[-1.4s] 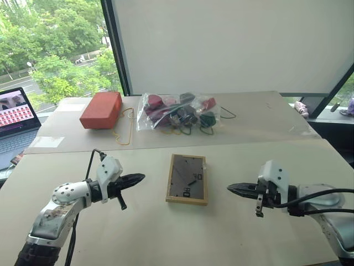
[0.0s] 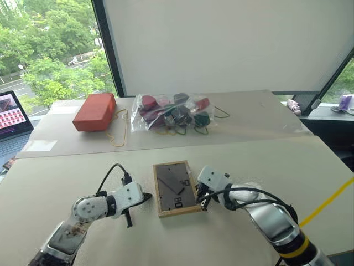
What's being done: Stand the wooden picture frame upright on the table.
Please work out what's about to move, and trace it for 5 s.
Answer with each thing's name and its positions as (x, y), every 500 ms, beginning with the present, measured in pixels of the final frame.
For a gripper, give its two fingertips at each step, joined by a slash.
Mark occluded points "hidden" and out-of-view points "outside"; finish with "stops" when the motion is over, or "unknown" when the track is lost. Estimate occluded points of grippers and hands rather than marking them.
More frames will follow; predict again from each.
wooden picture frame: (176, 188) (174, 189) (172, 189) (170, 188) (170, 189) (172, 190) (174, 192) (174, 192) (171, 189) (193, 136) (191, 158)
left gripper: (152, 194)/(152, 196) (156, 191)/(154, 198) (165, 186)/(160, 199) (165, 187)/(160, 198) (165, 188)/(160, 198) (167, 189)/(162, 200) (169, 191)/(164, 201) (170, 191)/(165, 202) (167, 186)/(159, 206) (129, 170)/(141, 187) (136, 176)/(149, 194)
right gripper: (196, 202)/(196, 198) (195, 200)/(195, 197) (193, 198)/(192, 195) (205, 174)/(206, 172) (171, 180)/(179, 171) (173, 183)/(182, 172) (194, 182)/(202, 170) (190, 183)/(196, 199) (183, 186)/(186, 202) (206, 138)/(199, 148) (198, 154)/(204, 150)

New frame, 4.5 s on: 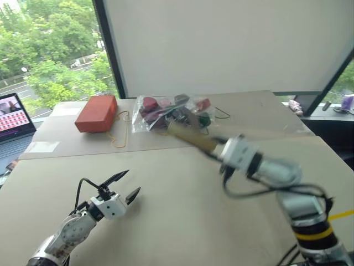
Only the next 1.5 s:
wooden picture frame: (193, 136) (191, 158) (188, 168) (189, 168)
left gripper: (129, 170)/(141, 187) (136, 176)/(149, 194) (141, 177)/(155, 196) (131, 180)/(148, 192)
right gripper: (206, 138)/(199, 148) (198, 154)/(204, 150) (194, 163)/(201, 158) (224, 185)/(232, 174)

